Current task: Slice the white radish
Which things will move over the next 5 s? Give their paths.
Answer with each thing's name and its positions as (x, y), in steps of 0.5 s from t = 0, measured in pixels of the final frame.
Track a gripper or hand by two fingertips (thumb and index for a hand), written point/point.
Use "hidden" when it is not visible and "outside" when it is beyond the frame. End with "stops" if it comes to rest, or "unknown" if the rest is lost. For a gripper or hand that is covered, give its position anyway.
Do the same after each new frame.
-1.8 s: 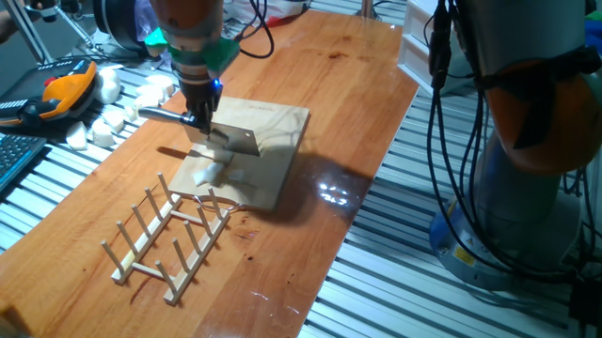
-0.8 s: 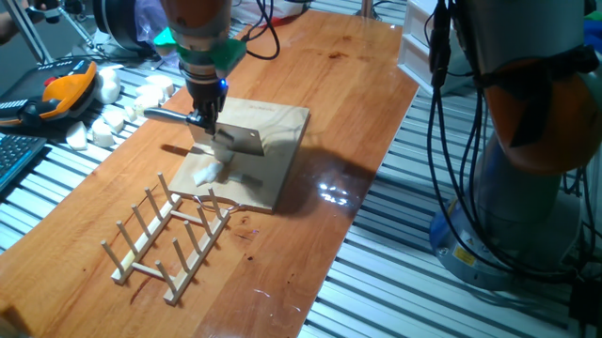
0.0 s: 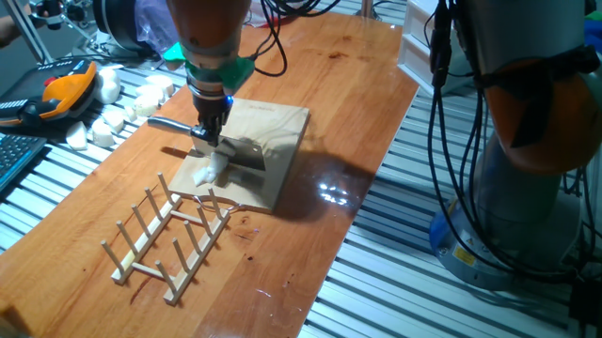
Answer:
steel cleaver: (216, 146) (215, 148) (213, 136) (215, 131) (216, 134) (218, 136) (219, 138) (221, 140) (222, 136) stops
gripper: (211, 144)/(212, 144) (210, 146)/(211, 146) (207, 134)/(207, 133) (209, 130)/(209, 129) (210, 132)/(211, 132) (212, 136)/(213, 136) (217, 143)/(218, 142) (217, 145)/(218, 144) (216, 135)/(216, 134) stops

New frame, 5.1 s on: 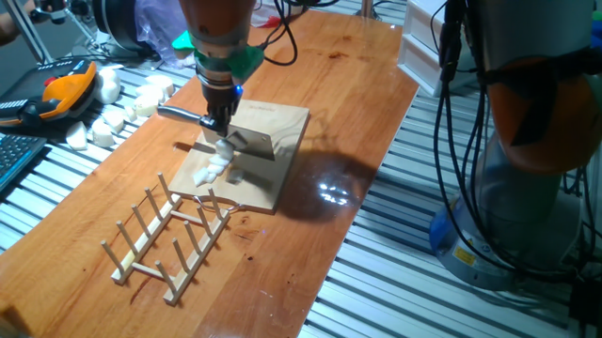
gripper: (221, 134)/(221, 134) (222, 143)/(223, 142) (222, 146)/(223, 145) (219, 136)/(219, 135) (210, 128)/(210, 127) (210, 131)/(211, 130) (211, 133)/(211, 132) (212, 136)/(213, 135) (213, 140)/(213, 139) (212, 140)/(213, 139) (209, 133)/(210, 132)

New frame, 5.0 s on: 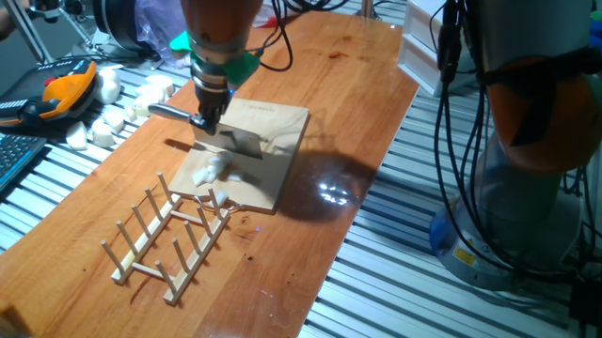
steel cleaver: (214, 135) (207, 135) (200, 132) (196, 119) (195, 102) (194, 97) (196, 103) (197, 109) (198, 112) (199, 122) (199, 123)
human hand: outside outside outside outside (128, 108)/(144, 110) (172, 106)/(184, 115) (119, 121)/(133, 131) (54, 125)/(65, 134) outside outside outside
gripper: (209, 133)/(209, 132) (202, 131)/(203, 130) (189, 132)/(190, 131) (187, 116)/(188, 115) (188, 100)/(188, 100) (184, 91)/(185, 91) (185, 98)/(186, 98) (187, 110)/(188, 109) (189, 111)/(190, 111) (189, 117)/(190, 117) (189, 128)/(190, 127)

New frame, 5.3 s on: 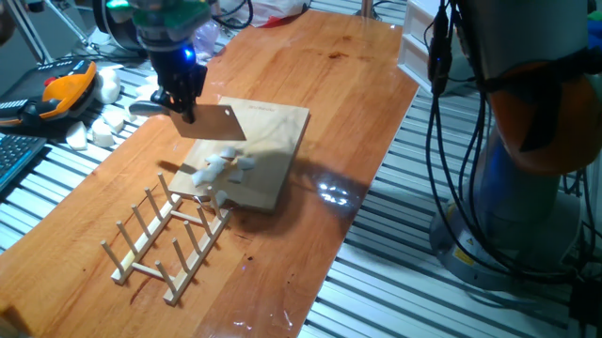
steel cleaver: (198, 120) (195, 120) (191, 121) (184, 124) (172, 142) (165, 157) (163, 170) (166, 182) (170, 190) (173, 197) (175, 203)
gripper: (188, 120)/(189, 120) (188, 118)/(189, 117) (188, 119)/(189, 118) (175, 121)/(176, 121) (161, 139)/(162, 138) (153, 152)/(154, 151) (150, 165)/(151, 164) (154, 175)/(155, 175) (165, 187)/(166, 186) (167, 195)/(168, 194) (164, 198)/(166, 196)

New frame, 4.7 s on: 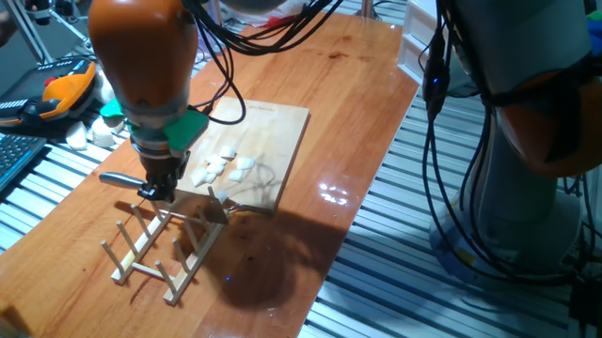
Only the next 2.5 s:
gripper: (166, 197)/(167, 196) (162, 199)/(166, 194) (157, 194)/(166, 184) (154, 175)/(163, 167) (165, 151)/(165, 151) unknown

